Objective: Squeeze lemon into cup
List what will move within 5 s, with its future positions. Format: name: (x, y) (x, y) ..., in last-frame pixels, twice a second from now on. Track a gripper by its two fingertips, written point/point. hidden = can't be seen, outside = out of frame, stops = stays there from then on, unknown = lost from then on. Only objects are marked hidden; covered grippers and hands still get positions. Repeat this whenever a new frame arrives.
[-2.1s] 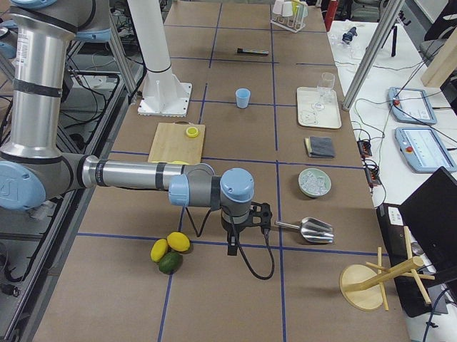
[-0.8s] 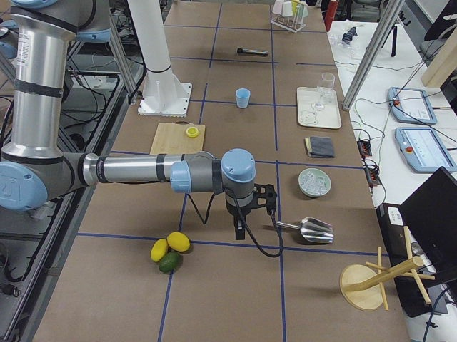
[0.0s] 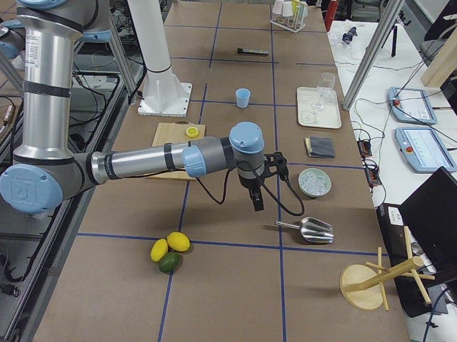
robot's right gripper: (252, 185)/(258, 208) (250, 157)/(258, 176) (233, 134)/(239, 150) (217, 120)/(221, 135) (207, 117)/(210, 131) (194, 118)/(197, 131) (190, 125)/(193, 137) (190, 126)/(193, 138) stops

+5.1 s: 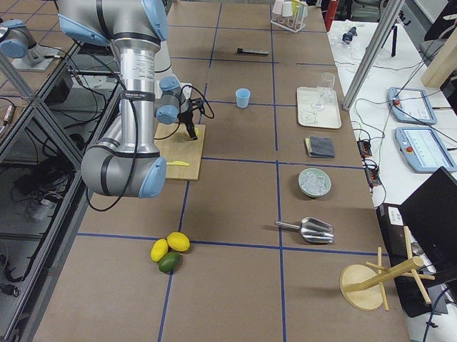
lemon slice: (192, 131) (192, 131) (192, 131) (192, 131) (192, 131) (192, 130) (200, 121) (213, 105) (228, 92) (236, 87) hidden
robot's right gripper: (193, 128)/(196, 140) (194, 128)/(196, 138) (194, 128)/(196, 138) (194, 129)/(197, 138) (195, 129)/(197, 137) (195, 126)/(197, 134) (201, 123)/(202, 131) (216, 104)/(218, 112) (232, 90)/(233, 97) (245, 85)/(245, 91) (247, 87)/(247, 93)

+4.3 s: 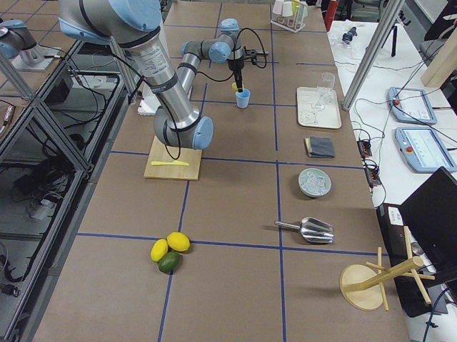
robot's left gripper: outside outside outside outside outside outside outside outside (262, 9)/(260, 14) (261, 32)/(261, 36) (261, 43)/(261, 48)
robot's right gripper: (240, 86)/(241, 93) (246, 86)/(247, 92) (246, 87)/(247, 94) (246, 87)/(247, 94) (250, 85)/(252, 95) (274, 104)/(281, 115) (288, 143)/(298, 159) (272, 201)/(276, 224) (261, 218)/(264, 242) (256, 221)/(259, 246) (256, 221)/(259, 246)

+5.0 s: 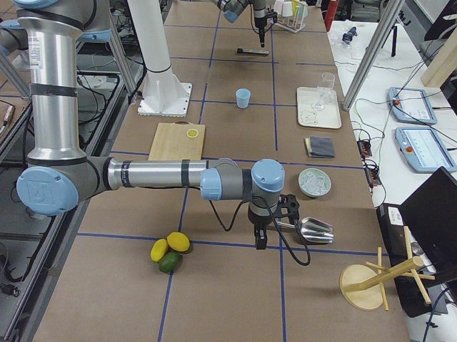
metal muddler with black tip: (253, 51) (253, 51) (253, 51) (253, 51) (253, 51) (259, 46) (265, 39) (268, 37) (263, 43) (258, 50) (248, 61)
robot's left gripper: (261, 42)/(261, 47) (260, 47)/(260, 53) (260, 49)/(259, 54) (259, 52)/(258, 56) (258, 53)/(258, 55) (263, 48)/(262, 50) (272, 39)/(271, 41) (279, 30)/(276, 31) (277, 30)/(273, 31) (261, 48)/(256, 50) (249, 59)/(243, 60)
robot's right gripper: (256, 221)/(259, 246) (256, 221)/(259, 246) (256, 221)/(259, 246) (257, 221)/(259, 245) (257, 221)/(259, 245) (257, 221)/(259, 245) (257, 222)/(259, 246) (256, 223)/(259, 247) (254, 225)/(256, 249) (252, 229)/(253, 254) (248, 233)/(248, 259)

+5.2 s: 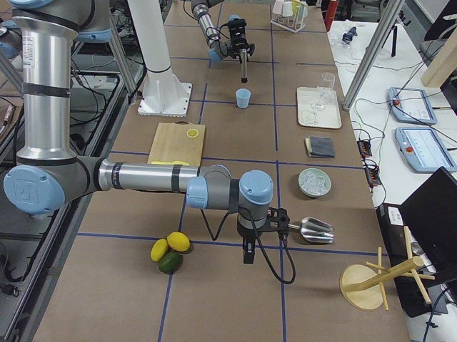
metal muddler with black tip: (243, 66) (242, 72) (241, 78) (242, 84) (244, 83) (247, 78) (250, 73) (257, 65) (265, 58) (267, 49) (264, 46)
robot's left gripper: (246, 63)/(241, 64) (243, 70)/(238, 71) (243, 75)/(238, 76) (245, 81)/(240, 82) (244, 83)/(239, 85) (245, 79)/(240, 80) (253, 69)/(248, 71) (263, 64)/(258, 65) (272, 58)/(268, 59) (275, 50)/(274, 52) (270, 46)/(269, 49)
robot's right gripper: (247, 234)/(247, 259) (247, 235)/(247, 260) (246, 236)/(246, 261) (245, 237)/(245, 262) (245, 237)/(244, 263) (245, 237)/(244, 263) (244, 238)/(244, 263) (244, 238)/(244, 263) (244, 238)/(243, 264) (244, 239)/(242, 265) (243, 242)/(241, 268)

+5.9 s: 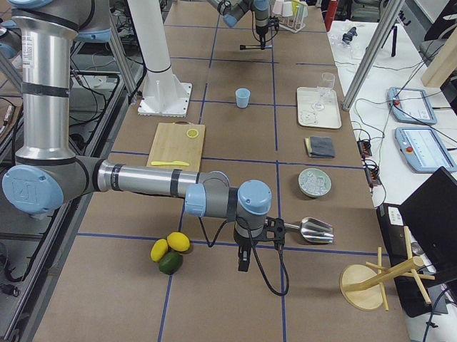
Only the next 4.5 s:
metal muddler with black tip: (256, 47) (253, 49) (250, 51) stops
robot's left gripper: (261, 47)/(261, 50) (258, 54)/(258, 57) (256, 55)/(256, 58) (254, 54)/(254, 57) (255, 50)/(254, 56) (261, 39)/(260, 46) (268, 18)/(268, 25) outside/(267, 3) outside outside
robot's right gripper: (244, 241)/(242, 267) (245, 240)/(244, 265) (246, 239)/(245, 265) (246, 238)/(245, 264) (247, 238)/(247, 263) (248, 237)/(248, 263) (249, 237)/(248, 263) (249, 236)/(249, 262) (251, 236)/(250, 261) (252, 233)/(252, 259)

